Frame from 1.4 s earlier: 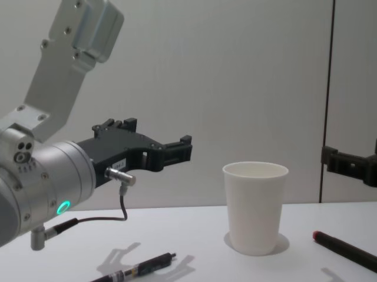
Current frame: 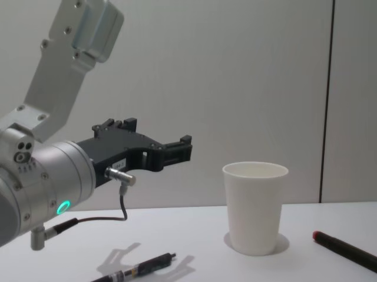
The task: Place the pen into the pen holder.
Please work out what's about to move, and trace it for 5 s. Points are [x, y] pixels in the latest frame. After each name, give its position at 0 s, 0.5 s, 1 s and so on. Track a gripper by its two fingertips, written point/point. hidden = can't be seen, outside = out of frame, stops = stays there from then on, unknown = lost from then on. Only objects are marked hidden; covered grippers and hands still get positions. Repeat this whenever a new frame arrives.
right gripper: outside outside outside [368, 220]/[376, 205] [347, 235]/[376, 220] [332, 247]/[374, 232] [324, 254]/[370, 238] [322, 256]/[367, 240] [321, 256]/[367, 241] [322, 256]/[367, 241] [324, 246]/[369, 233]

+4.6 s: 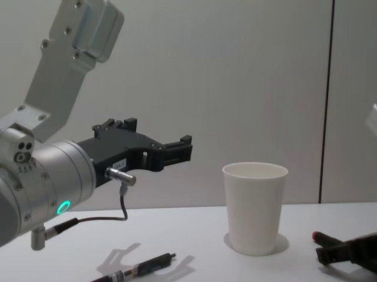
right gripper: [322, 256]/[367, 241] [324, 245]/[369, 233] [324, 247]/[369, 234] [325, 254]/[370, 241] [326, 259]/[372, 244] [327, 258]/[372, 244] [329, 257]/[373, 244] [331, 255]/[372, 243] [333, 253]/[371, 241] [336, 253]/[366, 243] [346, 251]/[358, 246]

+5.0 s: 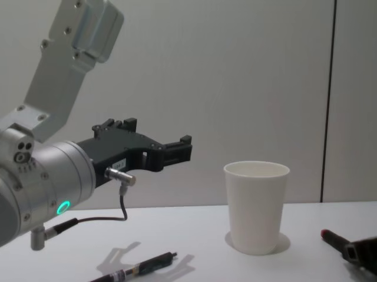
black marker with red ends: [359, 254] [359, 254] [356, 229] [355, 186] [350, 136] [333, 91] [301, 87] [269, 83] [257, 103] [251, 125] [255, 149]
right gripper: [346, 251]/[358, 246] [345, 251]/[358, 246] [341, 223]/[355, 218] [340, 177]/[353, 172] [335, 125]/[350, 120] [318, 79]/[333, 73] [287, 75]/[301, 69] [255, 71]/[269, 65] [242, 91]/[256, 85] [231, 105]/[249, 98] [223, 113]/[251, 101]

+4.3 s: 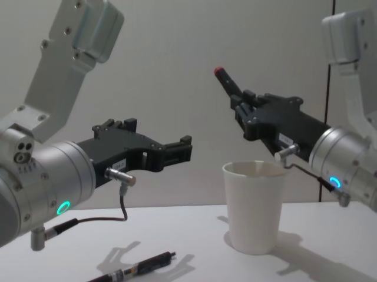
black marker with red ends: [250, 115] [253, 139] [257, 164] [260, 188] [262, 189] stops
right gripper: [234, 102]/[248, 97] [226, 110]/[250, 100] [218, 117]/[252, 103] [210, 125]/[254, 106] [229, 111]/[274, 95] [247, 96]/[294, 84] [274, 109]/[323, 99] [302, 132]/[354, 123] [322, 149]/[374, 141] [327, 155]/[376, 146] [327, 155]/[376, 146]

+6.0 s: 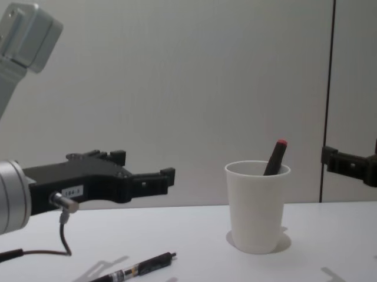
left gripper: [120, 157]/[170, 176] [117, 185]/[162, 207] [113, 212]/[155, 238] [109, 236]/[148, 263] [105, 246]/[144, 272] [102, 252]/[140, 280] [100, 257]/[137, 281] [99, 258]/[136, 281] [105, 263]/[133, 281] [109, 267]/[128, 281] [111, 269]/[122, 278]

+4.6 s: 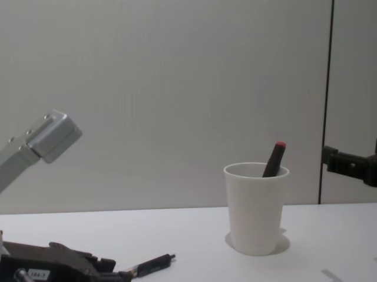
black retractable pen: [126, 274] [123, 274] [122, 268] [115, 241] [110, 194] [113, 149] [152, 141] [190, 132] [229, 123] [240, 126] [243, 127]
left gripper: [110, 267]/[127, 281] [111, 270]/[121, 277] [111, 265]/[120, 272] [107, 237]/[116, 244] [102, 190]/[112, 195] [104, 146]/[115, 151] [142, 138]/[153, 143] [180, 130]/[191, 135] [217, 122]/[229, 127] [228, 124]/[240, 130] [232, 125]/[243, 130]

